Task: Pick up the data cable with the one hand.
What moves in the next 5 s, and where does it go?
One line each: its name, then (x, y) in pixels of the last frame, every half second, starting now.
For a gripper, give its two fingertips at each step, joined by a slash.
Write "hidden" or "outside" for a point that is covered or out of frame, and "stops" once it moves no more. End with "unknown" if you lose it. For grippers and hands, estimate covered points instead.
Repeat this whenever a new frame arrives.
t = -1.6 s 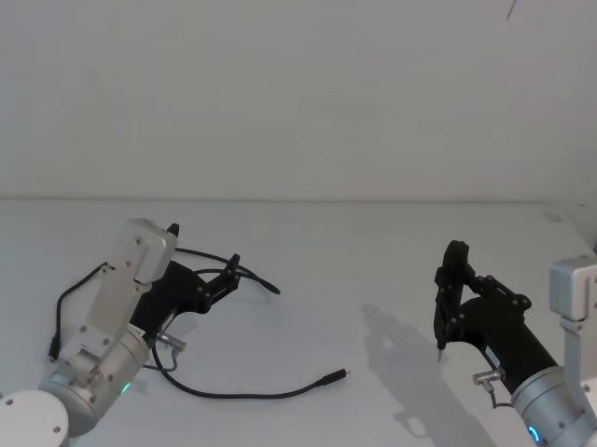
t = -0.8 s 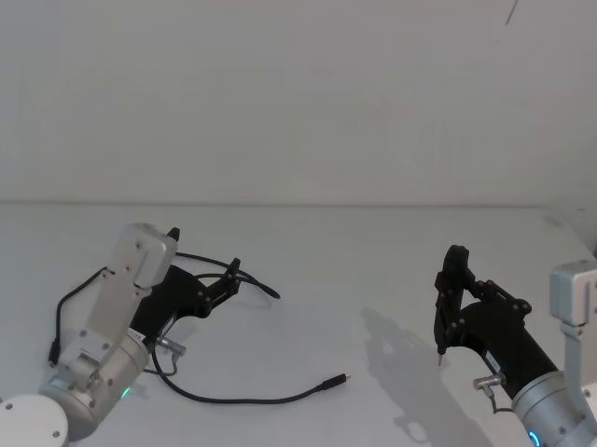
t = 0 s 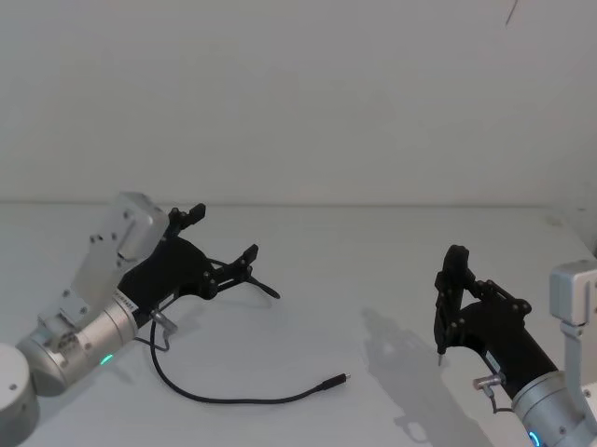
left gripper: (202, 207)/(256, 247) (209, 245)/(248, 294) (216, 284)/(241, 341) (221, 320)/(233, 383) (215, 344)/(221, 409) (214, 363)/(217, 428) (224, 360)/(228, 422) (237, 345)/(245, 403) (248, 343)/(257, 400) (249, 343)/(258, 400) (244, 348)/(253, 404)

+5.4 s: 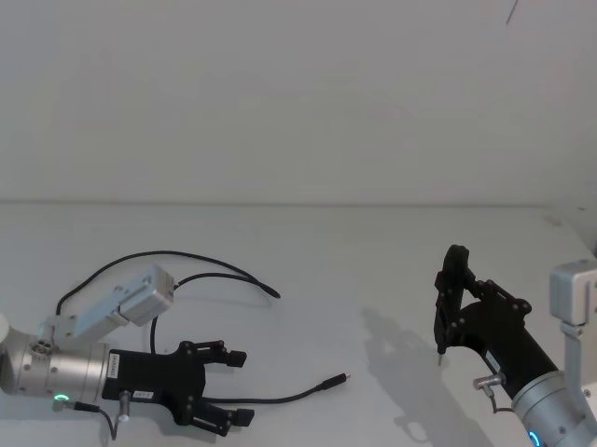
black data cable: (191, 318) (191, 318) (191, 318) (189, 318) (189, 313) (190, 298) (186, 295) stops
black test pen: (449, 298) (449, 298) (449, 298) (449, 298) (449, 298) (449, 298) (449, 294) (444, 275) (419, 254) (395, 232) (373, 230)
left gripper: (246, 359)/(254, 416) (245, 367)/(252, 422) (245, 380)/(249, 415) (244, 392)/(244, 406) (245, 380)/(244, 386) (245, 348)/(245, 355) (238, 341)/(237, 347) stops
right gripper: (442, 276)/(463, 268) (442, 276)/(463, 268) (442, 276)/(463, 268) (442, 276)/(463, 268) (442, 276)/(463, 268) (442, 276)/(463, 268) (442, 272)/(463, 264) (439, 250)/(461, 245) (416, 227)/(437, 222) (393, 204)/(414, 200) (372, 203)/(393, 199)

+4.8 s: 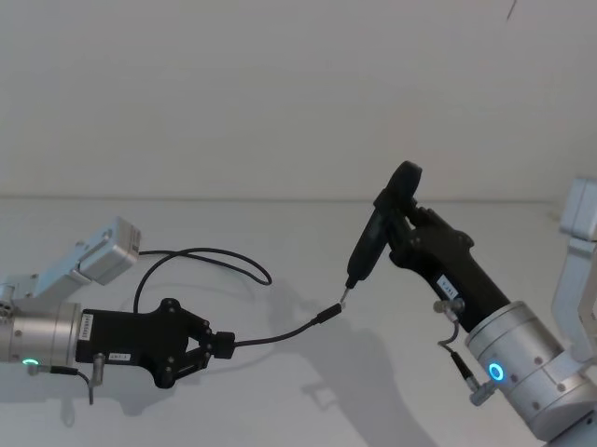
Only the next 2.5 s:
black test pen: (381, 226) (363, 237) (368, 234) (370, 237) (372, 239) (374, 242)
right gripper: (380, 197)/(400, 194) (361, 210)/(382, 206) (367, 208)/(386, 203) (368, 210)/(387, 205) (368, 213)/(388, 208) (369, 216)/(389, 210)

